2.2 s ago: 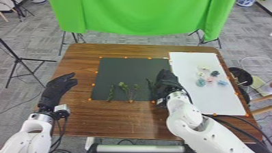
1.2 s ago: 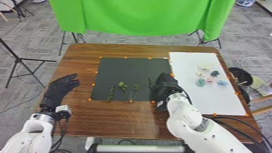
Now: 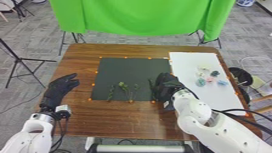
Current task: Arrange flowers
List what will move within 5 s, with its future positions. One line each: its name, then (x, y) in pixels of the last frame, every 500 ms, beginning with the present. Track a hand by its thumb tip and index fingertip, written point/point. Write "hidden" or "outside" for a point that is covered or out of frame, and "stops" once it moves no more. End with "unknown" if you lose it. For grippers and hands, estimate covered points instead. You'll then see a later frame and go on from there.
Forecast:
pale teal flower: (201, 82) (201, 82) (201, 82) (201, 82) hidden hidden hidden hidden hidden (125, 74) (101, 79)
left hand: (79, 82)/(76, 74) (79, 82)/(76, 74) (79, 82)/(76, 74) (79, 82)/(76, 74) (79, 82)/(76, 74) (79, 82)/(76, 74) (79, 82)/(76, 74) (79, 82)/(76, 75) (68, 79)/(65, 71) (48, 77)/(42, 69) (60, 72)/(55, 65)
right hand: (153, 91)/(156, 88) (149, 91)/(155, 86) (149, 89)/(156, 83) (150, 87)/(156, 79) (167, 85)/(175, 77) (187, 82)/(197, 76) (197, 89)/(203, 82) (200, 89)/(203, 85) (171, 75)/(174, 71) (119, 74)/(122, 70) (95, 81)/(94, 77)

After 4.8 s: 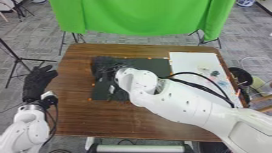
pale teal flower: (101, 79) hidden hidden hidden hidden (110, 82) stops
branched green sprig: hidden hidden hidden hidden hidden (129, 91) (129, 91) (129, 91) (127, 91) (124, 92) (121, 92)
left hand: (57, 73)/(52, 66) (65, 70)/(60, 63) (65, 77)/(60, 70) (62, 89)/(56, 82) (61, 91)/(55, 84) (65, 88)/(59, 80) (64, 87)/(58, 79) (64, 88)/(58, 80) (63, 89)/(56, 81) (61, 89)/(55, 81) (60, 89)/(53, 81)
right hand: (95, 79)/(95, 74) (94, 85)/(92, 80) (95, 86)/(93, 82) (99, 86)/(97, 81) (100, 85)/(100, 77) (95, 64)/(94, 48) (153, 42)/(158, 29) (139, 85)/(144, 76) (127, 84)/(132, 75) (121, 67)/(127, 58) (125, 54)/(132, 45)

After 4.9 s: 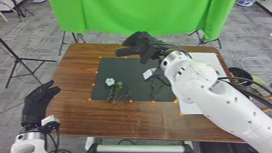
pink flower: hidden hidden (211, 79) (211, 79) (211, 79) (211, 79) hidden hidden hidden hidden (124, 85)
blue flower with yellow centre: hidden hidden (222, 82) hidden hidden hidden hidden hidden hidden hidden (229, 88)
left hand: (60, 89)/(53, 81) (61, 90)/(55, 82) (62, 91)/(56, 83) (63, 91)/(57, 83) (64, 91)/(58, 83) stops
right hand: (116, 53)/(123, 44) (160, 56)/(169, 48) (204, 59)/(215, 52) (217, 64)/(229, 56) (210, 69)/(220, 62) (203, 74)/(212, 67) (203, 79)/(209, 73) (206, 84)/(211, 79) (193, 80)/(197, 75) (164, 74)/(168, 70) (122, 86)/(126, 82)

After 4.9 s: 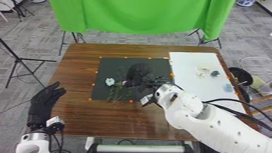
branched green sprig: (121, 92) hidden hidden hidden hidden (134, 89) (134, 89) hidden hidden hidden hidden
pink flower: (125, 83) (116, 90) (107, 96) (119, 93) (123, 86) (114, 77) (110, 72) (111, 73) hidden hidden hidden
left hand: (65, 90)/(59, 82) (66, 90)/(60, 82) (67, 89)/(61, 81) (68, 88)/(62, 80) (68, 87)/(62, 79) (69, 86)/(63, 78) (69, 85)/(63, 77) (70, 83)/(64, 75) (70, 83)/(64, 75) (70, 84)/(64, 76) (68, 85)/(62, 77)
right hand: (124, 85)/(128, 81) (115, 92)/(118, 86) (106, 98)/(108, 92) (118, 94)/(119, 89) (122, 87)/(124, 82) (114, 79)/(115, 73) (109, 74)/(109, 69) (110, 75)/(110, 70) (109, 76)/(110, 70) (111, 70)/(113, 61) (117, 52)/(120, 38)

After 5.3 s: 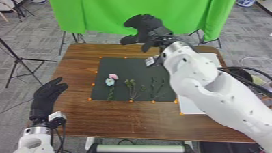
blue flower with yellow centre: hidden hidden (229, 88) (229, 88) (228, 87) (227, 85) hidden hidden (226, 80) (199, 80) (156, 72)
right hand: (121, 41)/(125, 24) (165, 57)/(169, 44) (209, 72)/(214, 63) (223, 85)/(232, 79) (224, 91)/(233, 85) (227, 89)/(233, 83) (222, 84)/(232, 78) (219, 86)/(230, 80) (222, 85)/(228, 80) (198, 84)/(202, 79) (156, 76)/(159, 70)

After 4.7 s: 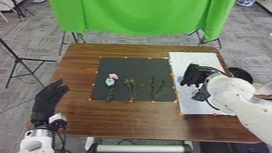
blue flower with yellow centre: (181, 80) (139, 67) (135, 66) (128, 73) (127, 76) (128, 78) stops
left hand: (68, 88)/(62, 80) (70, 87)/(63, 79) (70, 85)/(64, 77) (70, 85)/(64, 77) (71, 85)/(65, 77) (71, 86)/(66, 77) (72, 86)/(66, 78) (73, 87)/(67, 79) (74, 87)/(68, 79) stops
right hand: (181, 84)/(184, 79) (140, 71)/(142, 65) (137, 70)/(138, 65) (131, 76)/(130, 71) (130, 78)/(129, 72) (132, 78)/(131, 72) (139, 75)/(139, 68) (169, 54)/(174, 46) (184, 62)/(190, 54) (195, 77)/(201, 70) (196, 80)/(201, 75)

